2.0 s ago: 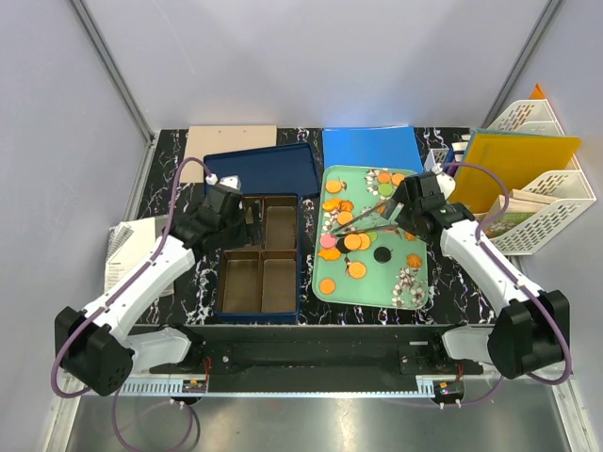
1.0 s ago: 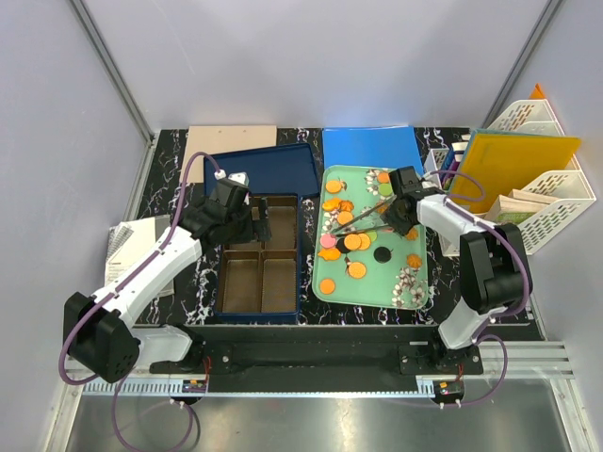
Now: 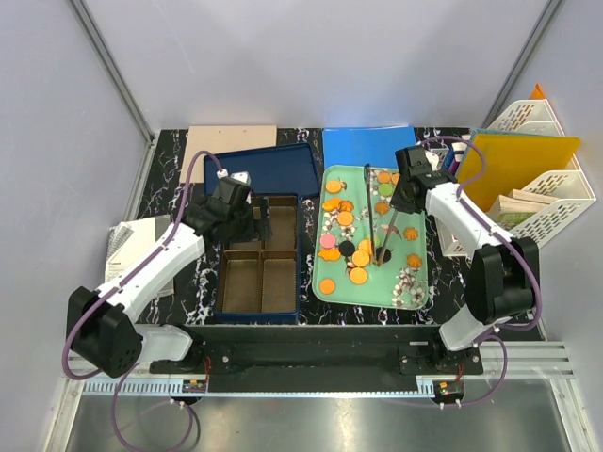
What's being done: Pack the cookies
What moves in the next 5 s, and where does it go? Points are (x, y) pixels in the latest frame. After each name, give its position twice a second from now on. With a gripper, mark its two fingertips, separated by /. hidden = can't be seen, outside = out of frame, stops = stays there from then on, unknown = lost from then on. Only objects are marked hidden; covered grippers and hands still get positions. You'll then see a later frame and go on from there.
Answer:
metal tongs: (382, 215) (390, 231) (392, 235) (392, 235) (391, 236) (389, 228) (394, 207) (392, 216) (390, 230) (385, 226) (374, 222)
robot's left gripper: (239, 236)/(270, 233) (242, 238)/(273, 235) (242, 239)/(273, 236) (243, 242)/(274, 239) (242, 244)/(273, 241) (244, 245)/(275, 242) (246, 247)/(276, 243) (247, 247)/(277, 243) (245, 252)/(275, 248) (248, 252)/(277, 247) (250, 251)/(280, 246)
robot's right gripper: (399, 208)/(399, 208) (391, 224)/(412, 228) (375, 235)/(404, 235) (379, 246)/(408, 246) (377, 248)/(399, 250) (386, 245)/(395, 247) (388, 222)/(399, 225) (383, 234)/(395, 239) (379, 250)/(388, 255) (381, 239)/(381, 239) (371, 236)/(372, 236)

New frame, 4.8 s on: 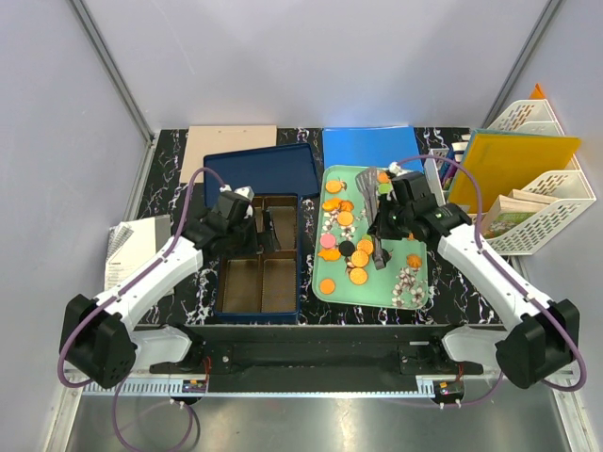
metal tongs: (372, 217) (378, 231) (379, 236) (382, 248) (384, 257) (378, 261) (374, 267) (376, 274) (375, 274) (374, 263) (360, 231)
round orange cookie: (360, 258) (360, 258) (360, 258) (360, 258) (360, 258) (359, 258) (359, 259) (356, 260) (353, 256) (350, 243) (340, 202)
robot's left gripper: (249, 252)/(279, 247) (252, 253)/(281, 248) (253, 255)/(283, 249) (254, 255)/(284, 250) (256, 257)/(286, 252) (258, 258)/(287, 253) (259, 260)/(288, 256) (258, 261)/(287, 257) (259, 262)/(288, 258) (256, 261)/(286, 257) (240, 251)/(271, 245)
robot's right gripper: (372, 232)/(372, 232) (379, 246)/(390, 245) (376, 246)/(395, 245) (382, 255)/(399, 254) (380, 267)/(396, 266) (374, 269)/(390, 268) (373, 279)/(388, 278) (373, 284)/(387, 283) (374, 290)/(381, 289) (373, 271)/(379, 271) (357, 242)/(362, 242)

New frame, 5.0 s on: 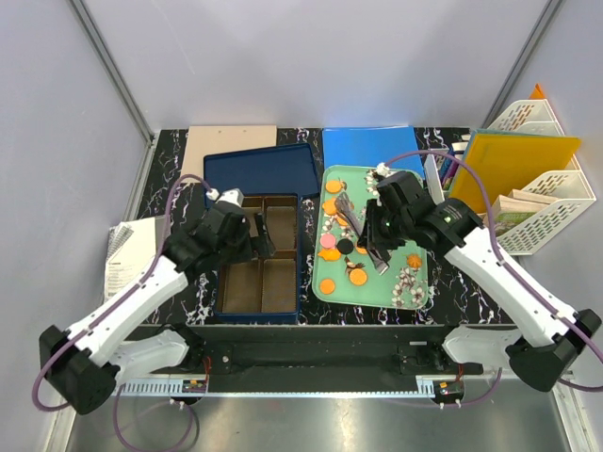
metal tongs: (362, 232) (316, 220) (328, 212) (350, 214) (368, 223) (359, 226) (356, 228) (363, 238) (364, 247) (365, 250) (370, 244)
round orange cookie: (342, 202) (286, 202) stops
robot's left gripper: (242, 253)/(273, 247) (220, 254)/(252, 244) (219, 259)/(252, 250) (223, 259)/(255, 251) (224, 258)/(257, 250) (225, 259)/(257, 251) (226, 258)/(258, 250) (229, 258)/(262, 251) (229, 263)/(260, 255) (227, 268)/(258, 260) (228, 269)/(259, 262)
robot's right gripper: (360, 243)/(365, 243) (318, 230)/(322, 230) (313, 226)/(328, 224) (363, 224)/(375, 222) (366, 239)/(385, 235) (358, 239)/(376, 236) (355, 239)/(367, 236) (370, 245)/(377, 243) (362, 263)/(379, 258) (357, 262)/(379, 259) (367, 260)/(379, 259)

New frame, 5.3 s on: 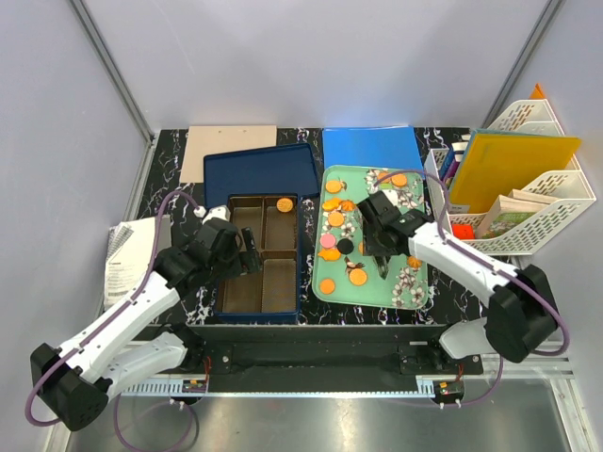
metal tongs: (374, 238) (370, 227) (359, 224) (347, 228) (346, 232) (347, 234) (353, 234) (356, 223) (340, 209) (307, 210) (310, 230)
round orange cookie: (336, 218) (336, 218) (336, 218) (336, 218) (336, 218) (337, 218) (338, 217) hidden (324, 193) (288, 199) (282, 224)
robot's left gripper: (228, 269)/(260, 262) (231, 268)/(262, 261) (233, 267)/(264, 259) (234, 268)/(265, 260) (234, 265)/(265, 258) (233, 265)/(265, 258) (232, 264)/(263, 257) (228, 262)/(260, 254) (218, 259)/(250, 250) (206, 263)/(239, 251) (207, 264)/(240, 254)
robot's right gripper: (369, 251)/(383, 251) (371, 232)/(386, 231) (363, 234)/(378, 231) (348, 237)/(364, 233) (348, 240)/(362, 236) (346, 245)/(362, 240) (354, 245)/(366, 241) (361, 238)/(370, 234) (353, 217)/(363, 214) (305, 220)/(314, 216) (304, 226)/(323, 215)

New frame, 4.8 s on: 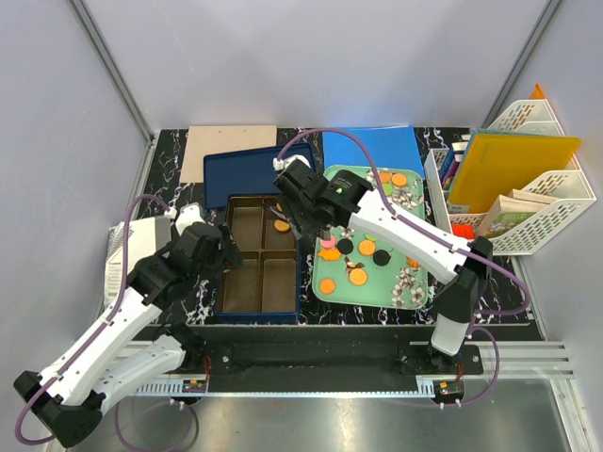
metal tongs: (299, 219) (327, 248) (331, 254) (331, 254) (331, 253) (335, 259) (373, 227) (387, 232) stops
robot's left gripper: (206, 264)/(238, 252) (208, 263)/(241, 253) (216, 261)/(248, 252) (218, 262)/(250, 253) (216, 266)/(248, 257) (214, 267)/(246, 259) (215, 268)/(247, 259) (217, 268)/(249, 260) stops
robot's right gripper: (299, 229)/(318, 219) (343, 228)/(361, 221) (348, 252)/(364, 247) (331, 262)/(344, 258) (330, 270)/(341, 268) (345, 269)/(345, 269) (383, 228)/(383, 228) (393, 230)/(402, 229) (373, 228)/(401, 226) (370, 221)/(397, 221) (376, 228)/(405, 229)

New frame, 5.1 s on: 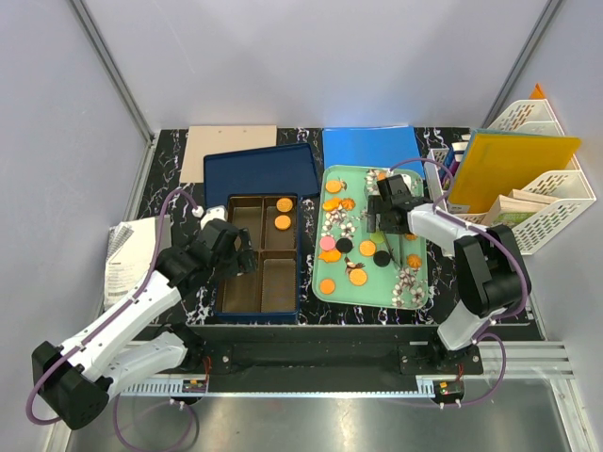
metal tongs: (387, 233) (389, 229) (396, 223) (407, 209) (403, 195) (395, 182) (400, 183) (399, 185) (394, 188) (381, 178) (384, 177)
robot's left gripper: (221, 269)/(253, 262) (221, 268)/(253, 262) (222, 268)/(254, 262) (225, 267)/(257, 261) (228, 267)/(260, 261) (227, 265)/(259, 259) (226, 267)/(259, 262) (227, 265)/(259, 261) (227, 265)/(259, 260) (227, 265)/(259, 260) (258, 244)/(278, 242)
robot's right gripper: (376, 228)/(405, 230) (380, 226)/(395, 228) (390, 223)/(402, 226) (399, 220)/(410, 222) (394, 206)/(411, 208) (392, 195)/(409, 196) (400, 193)/(417, 195) (395, 190)/(412, 192) (391, 194)/(408, 196) (378, 188)/(396, 189) (379, 183)/(395, 186)

